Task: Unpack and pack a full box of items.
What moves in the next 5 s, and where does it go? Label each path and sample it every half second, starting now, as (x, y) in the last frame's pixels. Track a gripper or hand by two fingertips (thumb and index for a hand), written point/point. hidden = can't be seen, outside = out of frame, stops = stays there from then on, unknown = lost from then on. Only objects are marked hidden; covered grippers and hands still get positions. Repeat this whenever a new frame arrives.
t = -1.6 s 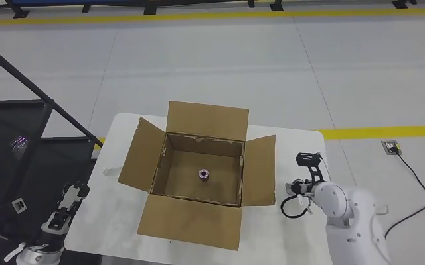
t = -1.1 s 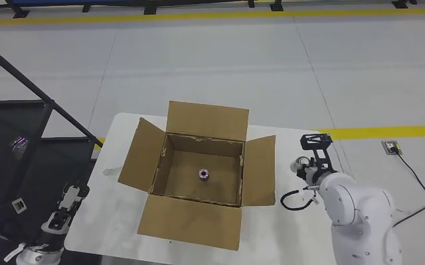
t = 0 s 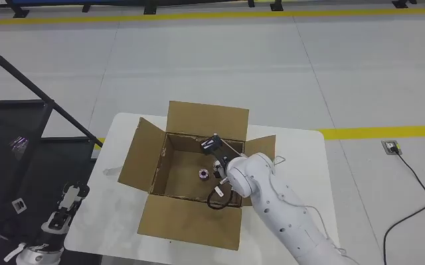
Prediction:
robot's left gripper: (79, 183)/(74, 189) (78, 182)/(73, 187) (107, 170)/(115, 174) (139, 172)/(151, 185) (158, 180)/(172, 189) (161, 180)/(175, 185) (125, 195)/(133, 199) (152, 228)/(151, 245) (148, 217)/(137, 235) (150, 192)/(142, 201) (164, 183)/(176, 193)
robot's right gripper: (216, 169)/(222, 165) (210, 172)/(225, 162) (193, 173)/(232, 150) (259, 167)/(294, 163) (236, 172)/(260, 164) (201, 182)/(225, 171) (196, 178)/(218, 166) (205, 149)/(228, 145) (230, 116)/(254, 124) (233, 107)/(242, 116) (234, 123)/(237, 123)

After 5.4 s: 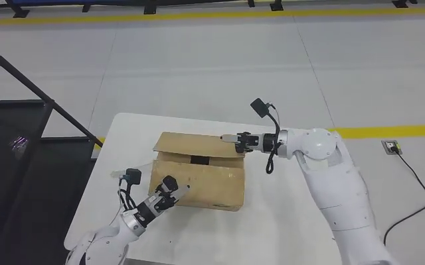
clear packing tape strip: (135, 170) (135, 170) (135, 170) (134, 172) (125, 168) (112, 156) (117, 141) (144, 137) (165, 145) (124, 134) (127, 170)
robot's left gripper: (172, 179)/(188, 188) (177, 176)/(194, 183) (131, 175)/(138, 172) (134, 189)/(128, 174) (139, 170)/(126, 153) (117, 155)/(106, 147) (125, 146)/(121, 144) (144, 144)/(148, 150) (156, 146)/(160, 157) (106, 141)/(96, 144) (109, 166)/(99, 160)
robot's right gripper: (221, 137)/(237, 144) (214, 150)/(231, 161) (214, 155)/(230, 167) (214, 155)/(230, 166) (214, 155)/(230, 166) (214, 155)/(230, 166) (214, 157)/(230, 168) (216, 157)/(231, 168) (217, 156)/(232, 167) stops

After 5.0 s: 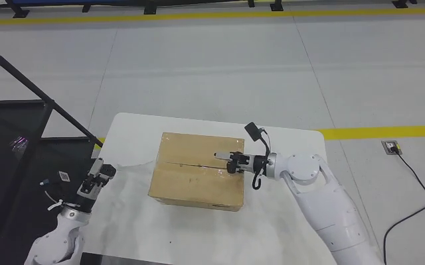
clear packing tape strip: (127, 170) (133, 170) (136, 170) (139, 162) (144, 150) (160, 149) (193, 162) (198, 165) stops
robot's left gripper: (109, 166)/(99, 160) (145, 185)/(138, 178) (151, 174)/(137, 158) (138, 156)/(121, 148) (133, 147)/(130, 149) (154, 146)/(158, 153) (166, 149)/(175, 154) (167, 147)/(173, 152) (132, 162)/(124, 170) (127, 164)/(117, 169) (132, 165)/(122, 171)
robot's right gripper: (215, 154)/(229, 165) (214, 153)/(229, 164) (214, 152)/(230, 163) (212, 152)/(229, 163) (211, 153)/(228, 164) (218, 149)/(233, 158) (233, 147)/(246, 152) (213, 172)/(234, 161) (199, 186)/(224, 170) (181, 195)/(208, 175) (177, 180)/(205, 162)

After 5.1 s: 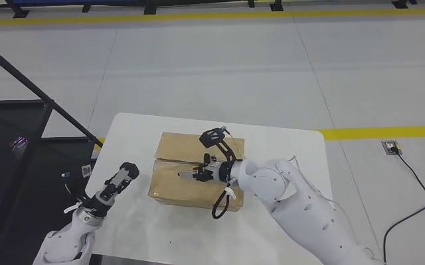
robot's left gripper: (134, 165)/(124, 171) (142, 163)/(134, 169) (146, 161)/(139, 168) (146, 162)/(139, 169) (144, 162)/(137, 171) (143, 162)/(136, 170) (142, 162)/(134, 170) (154, 160)/(142, 165) (163, 158)/(155, 159) (166, 157)/(159, 156) (167, 157)/(161, 156)
robot's right gripper: (178, 175)/(206, 160) (191, 157)/(220, 148) (219, 145)/(244, 143) (225, 144)/(245, 141) (222, 162)/(244, 135) (220, 166)/(233, 145) (220, 155)/(220, 155) (217, 167)/(218, 167) (217, 169)/(217, 169) (213, 170)/(225, 162) (219, 161)/(248, 149)

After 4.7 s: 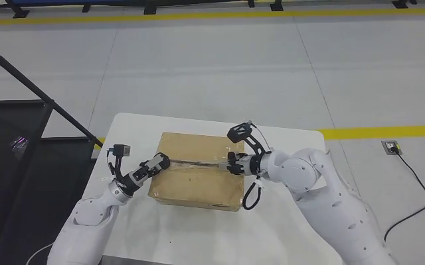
robot's left gripper: (166, 157)/(160, 156) (167, 157)/(161, 156) (166, 156)/(159, 156) (167, 156)/(159, 155) (165, 155)/(158, 155) (148, 150)/(138, 153) (136, 164)/(127, 164) (151, 170)/(142, 171) (156, 174)/(146, 177) (153, 174)/(142, 176) (153, 172)/(141, 174)
robot's right gripper: (216, 166)/(230, 159) (208, 176)/(235, 152) (199, 183)/(209, 170) (201, 166)/(208, 160) (207, 162)/(214, 158) (208, 152)/(208, 152) (198, 147)/(198, 147) (188, 166)/(188, 166) (172, 165)/(172, 165) (178, 160)/(179, 160) (193, 162)/(193, 162)

